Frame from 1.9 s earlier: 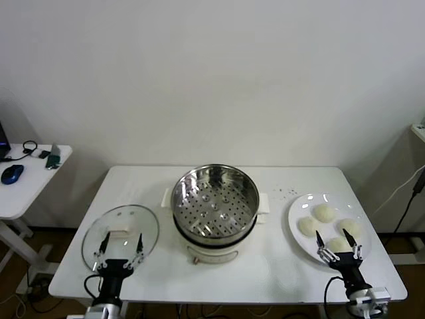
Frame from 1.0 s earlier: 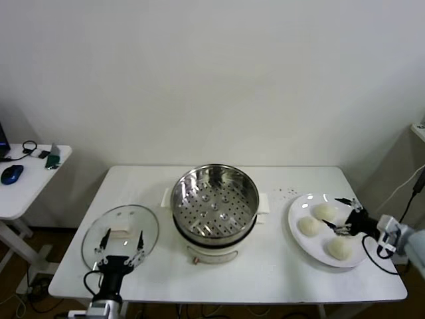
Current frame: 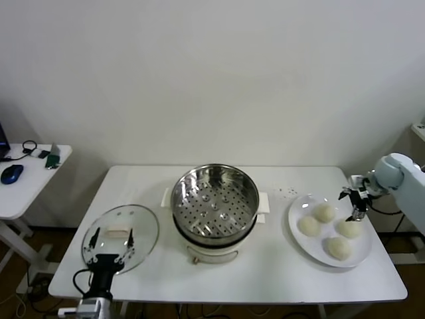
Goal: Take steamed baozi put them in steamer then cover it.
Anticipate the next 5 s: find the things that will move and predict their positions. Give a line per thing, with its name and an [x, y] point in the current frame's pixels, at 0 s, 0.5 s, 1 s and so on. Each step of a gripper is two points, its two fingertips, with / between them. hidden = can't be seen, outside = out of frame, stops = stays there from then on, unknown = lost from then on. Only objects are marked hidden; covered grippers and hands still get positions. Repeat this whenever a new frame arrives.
white baozi: [324, 213] [324, 213] [324, 213] [324, 210] [321, 196] [288, 186] [248, 176] [220, 179] [216, 190] stops
robot's left gripper: [100, 229]/[131, 231] [98, 231]/[129, 232] [96, 233]/[127, 233] [94, 235]/[126, 235] [94, 236]/[125, 236] [96, 239]/[127, 239] [100, 238]/[131, 238] stops
robot's right gripper: [339, 200]/[346, 222] [328, 201]/[335, 221] [322, 204]/[330, 224] [323, 206]/[330, 223] [320, 193]/[328, 209] [284, 151]/[300, 165] [231, 155]/[253, 161] [210, 182]/[232, 182] [206, 193]/[228, 192] [205, 187]/[230, 186] [237, 162]/[259, 176]

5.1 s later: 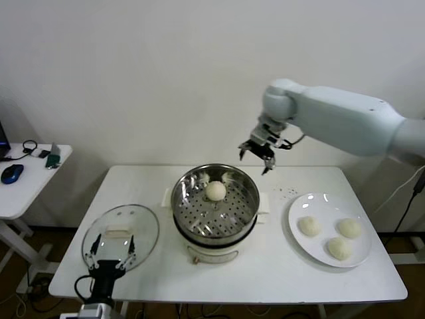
white baozi: [308, 226] [308, 226] [308, 226] [308, 226] [309, 225] [309, 215] [282, 163] [235, 162] [202, 186] [197, 207] [197, 212]
robot's left gripper: [100, 237]/[131, 237] [100, 238]/[131, 239] [97, 241]/[128, 241] [95, 242]/[126, 242] [93, 242]/[124, 241] [93, 241]/[124, 240] [99, 239]/[130, 240] [104, 239]/[135, 240] [104, 235]/[134, 238] stops
robot's right gripper: [248, 161]/[269, 178] [303, 182]/[314, 205] [313, 209]/[320, 232] [310, 216]/[316, 238] [309, 219]/[313, 237] [309, 208]/[312, 224] [280, 156]/[281, 172] [227, 152]/[228, 169] [201, 184]/[203, 202] [197, 200]/[201, 219] [200, 195]/[205, 218]

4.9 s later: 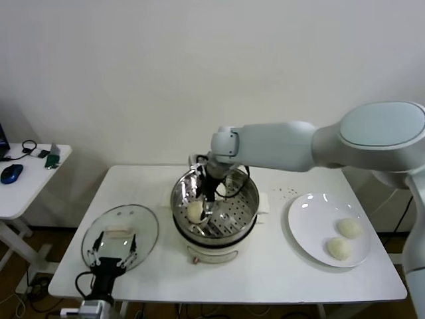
white baozi: [339, 248] [339, 248] [339, 248] [339, 248] [339, 248] [339, 248] [338, 247] [332, 238] [306, 200] [263, 182] [246, 200]
robot's left gripper: [103, 234]/[133, 236] [102, 234]/[132, 236] [97, 233]/[127, 235] [96, 239]/[127, 240] [95, 241]/[127, 243] [95, 242]/[127, 243] [94, 241]/[125, 242] [94, 242]/[125, 242] [94, 241]/[125, 242] [96, 243]/[127, 244] [90, 247]/[122, 247]
robot's right gripper: [199, 197]/[203, 220] [228, 184]/[236, 207] [292, 199]/[305, 224] [334, 227]/[348, 252] [341, 237]/[355, 262] [335, 237]/[349, 262] [334, 241]/[346, 261] [329, 234]/[342, 253] [296, 188]/[315, 202] [242, 180]/[266, 185] [212, 212]/[236, 212]

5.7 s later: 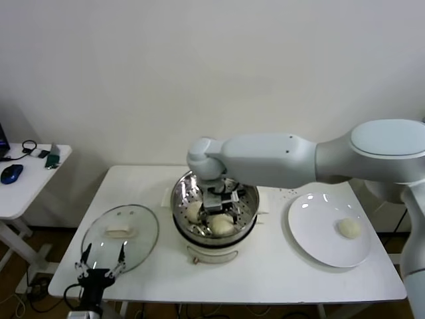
white baozi: [349, 228] [349, 228] [349, 228] [349, 228] [349, 228] [349, 228] [348, 228] [345, 218] [318, 182] [271, 156] [239, 169]
robot's left gripper: [91, 246]/[122, 246] [90, 244]/[122, 244] [92, 241]/[124, 242] [93, 243]/[124, 243] [93, 244]/[124, 245] [94, 244]/[125, 244] [94, 244]/[125, 244] [94, 244]/[125, 244] [100, 242]/[131, 244] [107, 240]/[137, 243] [109, 240]/[139, 243]
robot's right gripper: [209, 228]/[237, 225] [213, 208]/[241, 209] [263, 177]/[284, 195] [328, 192]/[340, 216] [356, 215]/[366, 238] [352, 218]/[361, 241] [346, 219]/[353, 241] [346, 216]/[351, 234] [317, 173]/[319, 190] [267, 141]/[267, 159] [236, 166]/[238, 185]

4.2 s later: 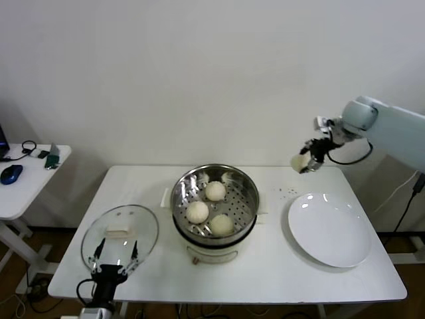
white baozi: [301, 163] [250, 151] [232, 181] [235, 193] [237, 203] stops
robot's left gripper: [104, 241]/[134, 243] [108, 241]/[139, 245] [109, 241]/[139, 244] [108, 243]/[138, 246] [108, 244]/[138, 247] [105, 241]/[135, 243] [104, 233]/[134, 236] [99, 227]/[130, 231] [96, 217]/[124, 227] [108, 220]/[122, 237] [112, 218]/[119, 236]
robot's right gripper: [298, 155]/[299, 172] [250, 147]/[251, 165] [234, 177]/[237, 195] [238, 193]/[242, 211] [239, 189]/[243, 211] [241, 170]/[243, 192] [252, 145]/[245, 169] [283, 142]/[267, 161] [299, 157]/[278, 170] [353, 186]/[326, 190] [370, 202]/[342, 202]

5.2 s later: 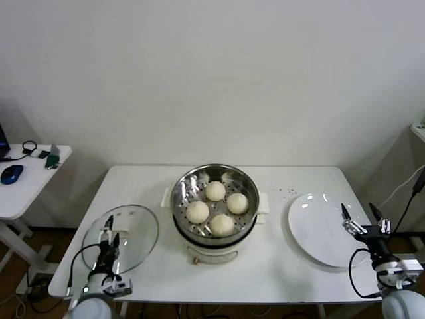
glass lid with white handle: [120, 239] [120, 239] [120, 239] [116, 238] [104, 230] [115, 216] [144, 203] [174, 190] [195, 192] [210, 195] [218, 199]
robot's left gripper: [111, 217]/[117, 234] [112, 212]/[117, 228] [114, 213]/[118, 223] [115, 219]/[116, 221] [100, 209]/[101, 210] [84, 188]/[85, 189] [119, 170]/[120, 171] [168, 166]/[169, 167] [193, 169]/[194, 171] [209, 168]/[209, 169] [216, 173]/[217, 175]
robot's right gripper: [374, 205]/[345, 205] [376, 211]/[347, 210] [373, 215]/[343, 215] [374, 215]/[344, 216] [376, 213]/[347, 214] [369, 209]/[341, 212] [353, 205]/[326, 209] [345, 205]/[319, 209] [350, 205]/[323, 208] [359, 207]/[331, 210] [365, 209]/[337, 211]

